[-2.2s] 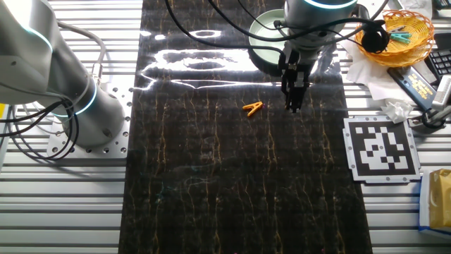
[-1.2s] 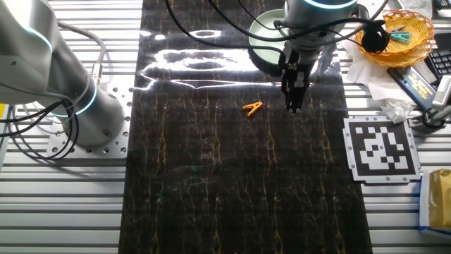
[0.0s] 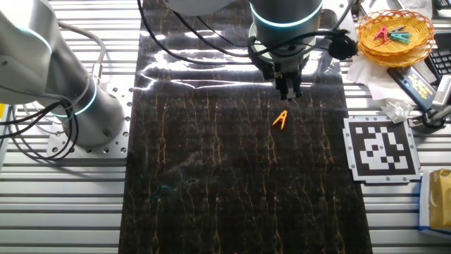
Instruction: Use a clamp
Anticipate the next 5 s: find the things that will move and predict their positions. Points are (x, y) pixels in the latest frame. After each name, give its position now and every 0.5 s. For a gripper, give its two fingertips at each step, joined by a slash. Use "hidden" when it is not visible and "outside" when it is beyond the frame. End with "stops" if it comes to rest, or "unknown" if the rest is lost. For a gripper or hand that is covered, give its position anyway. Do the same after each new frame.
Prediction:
gripper: (287, 87)/(290, 101) (289, 94)/(289, 94) (288, 94)/(288, 94) (288, 97)/(288, 97) (287, 99)/(287, 99) (287, 102)/(287, 102) (283, 112)/(285, 113) (294, 113)/(299, 119) (304, 111)/(305, 112) (299, 108)/(299, 108) (292, 109)/(292, 109)

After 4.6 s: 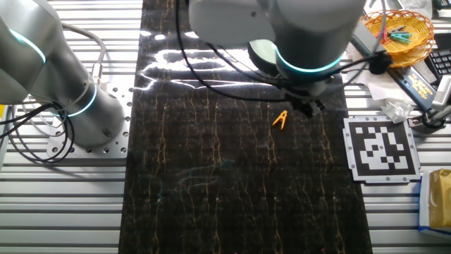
gripper: (298, 108)/(298, 108) (291, 109)/(291, 109) (286, 113)/(286, 113) (284, 114)/(284, 114) (285, 114)/(285, 114) (284, 115)/(284, 115) (284, 115)/(284, 115) (283, 116)/(283, 116) (282, 114)/(283, 116) (276, 113)/(287, 124) (272, 123)/(283, 134)

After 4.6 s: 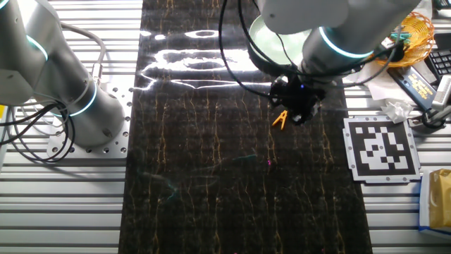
gripper: (275, 116)/(286, 127) (271, 124)/(283, 134) (270, 124)/(282, 134) (273, 121)/(284, 131) (271, 120)/(286, 132) (268, 120)/(287, 133) (271, 124)/(282, 133) stops

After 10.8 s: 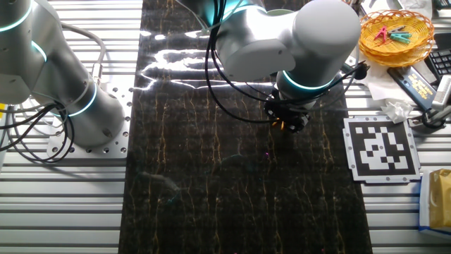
orange clothespin: (281, 119) (281, 119) (281, 119) (281, 119) (281, 120) (282, 120) (282, 120) (282, 119) (281, 118) (285, 114) (293, 107)
gripper: (275, 124)/(286, 132) (275, 124)/(286, 132) (275, 124)/(286, 132) (275, 124)/(286, 132) (277, 126)/(283, 130) (277, 126)/(283, 130) (278, 126)/(282, 129) (278, 126)/(282, 128) (278, 123)/(282, 126) (283, 120)/(286, 123) (291, 112)/(295, 115)

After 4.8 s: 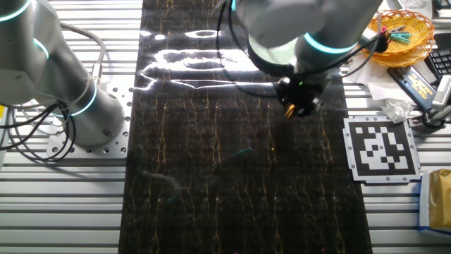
orange clothespin: (291, 109) (296, 103) (301, 97) stops
gripper: (288, 115)/(292, 118) (294, 109)/(298, 112) (297, 104)/(301, 107) stops

